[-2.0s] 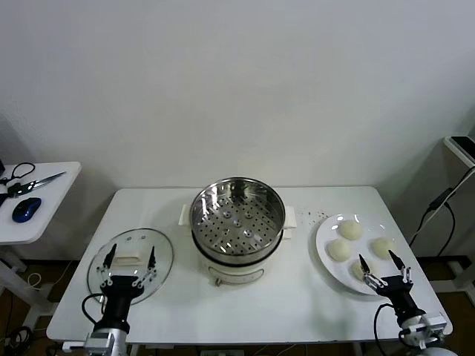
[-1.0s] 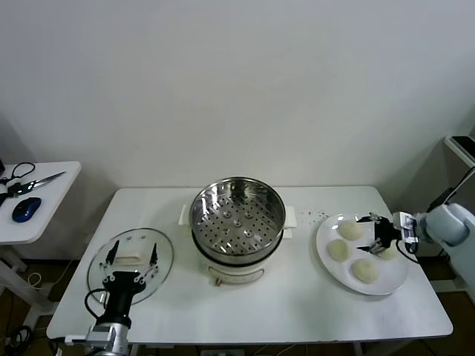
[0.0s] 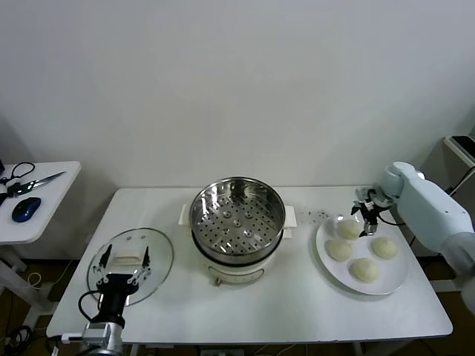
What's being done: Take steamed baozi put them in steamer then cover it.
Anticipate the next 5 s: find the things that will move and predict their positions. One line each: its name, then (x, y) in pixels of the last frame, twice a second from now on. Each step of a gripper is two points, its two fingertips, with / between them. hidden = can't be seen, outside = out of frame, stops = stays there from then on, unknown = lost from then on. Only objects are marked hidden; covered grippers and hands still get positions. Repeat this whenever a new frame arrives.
white baozi: (350, 229) (350, 229) (349, 225) (339, 207) (295, 197) (250, 186) (244, 194) (239, 202) stops
robot's left gripper: (111, 244)/(147, 246) (106, 247)/(142, 248) (106, 249)/(142, 250) (107, 250)/(143, 252) (111, 254)/(147, 256) (108, 257)/(145, 258) (107, 259)/(143, 260) (105, 260)/(141, 261) (106, 257)/(143, 258) (106, 257)/(143, 259) (103, 263)/(140, 264)
robot's right gripper: (352, 219)/(359, 241) (350, 223)/(357, 244) (350, 222)/(356, 239) (329, 177)/(339, 195) (269, 160)/(288, 173) (236, 190)/(258, 193) (228, 206)/(250, 206) (227, 203)/(253, 203) (264, 174)/(290, 188) (331, 202)/(343, 227) (340, 232)/(346, 256)

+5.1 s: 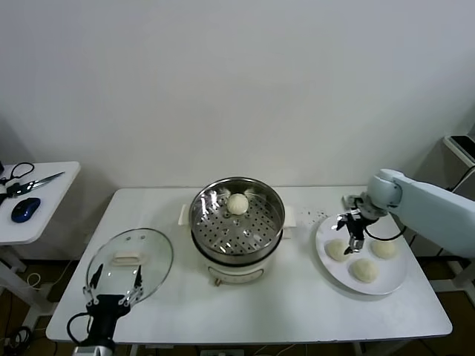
white baozi: (338, 250) (338, 250) (340, 245) (327, 188) (269, 164) (236, 194) (216, 216) (217, 223) stops
robot's left gripper: (102, 263)/(139, 265) (102, 264)/(139, 265) (103, 264)/(140, 265) (110, 260)/(147, 263) (120, 256)/(155, 262) (121, 257)/(155, 263) (120, 257)/(154, 262) (119, 257)/(153, 262) (117, 255)/(152, 259) (107, 256)/(143, 259) (106, 257)/(141, 259)
robot's right gripper: (340, 234)/(346, 258) (339, 242)/(343, 263) (341, 232)/(345, 250) (321, 171)/(323, 190) (260, 160)/(262, 180) (224, 189)/(227, 210) (217, 214)/(220, 235) (220, 210)/(224, 234) (274, 190)/(283, 215) (338, 215)/(348, 241) (359, 247)/(370, 274)

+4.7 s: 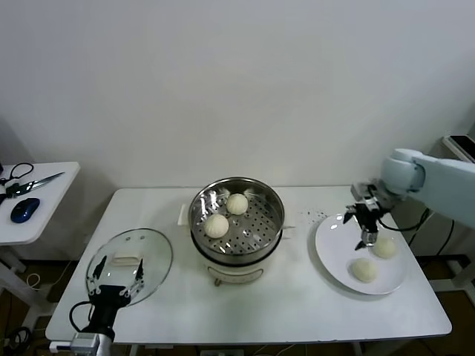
white baozi: (365, 270) (365, 270) (365, 270) (362, 258) (344, 215) (288, 193) (252, 220) (243, 238) (241, 243) stops
robot's left gripper: (106, 256)/(142, 258) (105, 258)/(141, 261) (104, 261)/(140, 263) (104, 260)/(140, 263) (110, 258)/(145, 261) (111, 263)/(146, 266) (110, 266)/(144, 269) (110, 266)/(145, 269) (109, 266)/(144, 269) (112, 264)/(146, 267) (108, 264)/(143, 266)
robot's right gripper: (351, 230)/(361, 257) (361, 253)/(371, 280) (362, 258)/(372, 283) (363, 254)/(373, 276) (332, 198)/(350, 216) (269, 187)/(294, 194) (236, 226)/(261, 226) (230, 246)/(256, 244) (229, 234)/(259, 234) (270, 190)/(294, 208) (345, 206)/(356, 231)

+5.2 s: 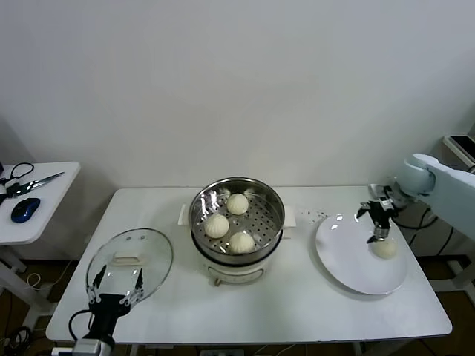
white baozi: (384, 248) (384, 248) (382, 243) (380, 236) (375, 225) (328, 173) (270, 179) (256, 206) (258, 217) stops
robot's left gripper: (106, 265)/(141, 268) (102, 271)/(138, 273) (103, 275)/(138, 278) (102, 277)/(138, 279) (106, 272)/(142, 275) (119, 270)/(153, 274) (127, 265)/(160, 271) (128, 266)/(161, 271) (126, 269)/(159, 274) (125, 268)/(158, 273) (115, 265)/(149, 269)
robot's right gripper: (364, 222)/(373, 247) (385, 234)/(393, 258) (382, 238)/(391, 262) (381, 239)/(389, 260) (370, 215)/(377, 235) (322, 162)/(327, 183) (265, 174)/(270, 195) (254, 201)/(260, 221) (257, 209)/(262, 230) (255, 203)/(261, 227) (263, 174)/(267, 200)

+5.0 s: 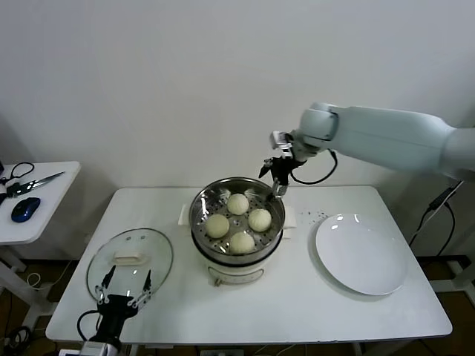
glass lid with white handle: (130, 267) (130, 267) (130, 267) (130, 267) (130, 267) (130, 266) (130, 265) (128, 264) (116, 256) (102, 241) (141, 212)
robot's left gripper: (116, 265)/(150, 269) (106, 258)/(143, 263) (99, 246)/(134, 258) (121, 245)/(133, 266) (124, 244)/(129, 263) (123, 238)/(127, 256) (124, 232)/(129, 248) (127, 239)/(128, 244) (116, 232)/(116, 234) (94, 214)/(95, 215) (137, 181)/(138, 183)
robot's right gripper: (262, 176)/(267, 202) (275, 155)/(265, 180) (314, 169)/(292, 184) (366, 208)/(340, 215) (374, 225)/(347, 231) (377, 231)/(350, 238) (376, 236)/(348, 243) (373, 236)/(346, 243) (374, 234)/(347, 241) (373, 231)/(347, 238) (371, 228)/(344, 235)

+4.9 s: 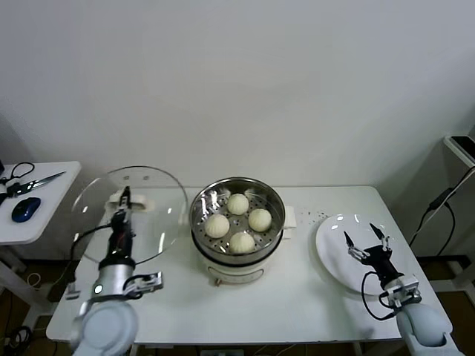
glass lid with white handle: (129, 215) (186, 205) (224, 213) (232, 213) (237, 214) stops
robot's left gripper: (124, 188)/(125, 189) (185, 175)/(186, 177) (226, 185)/(226, 187) (235, 186)/(236, 188) (236, 186)/(237, 188) (234, 188)/(234, 190) (233, 191)/(234, 193) (227, 188)/(230, 203) (206, 190)/(216, 212) (163, 195)/(188, 213) (116, 237)/(150, 242)
robot's right gripper: (370, 228)/(344, 236) (372, 228)/(346, 235) (373, 228)/(347, 235) (374, 229)/(348, 236) (374, 230)/(348, 237) (375, 230)/(349, 237) (375, 230)/(348, 237) (376, 230)/(349, 238) (373, 230)/(347, 237) (370, 235)/(344, 242) (365, 241)/(339, 248)

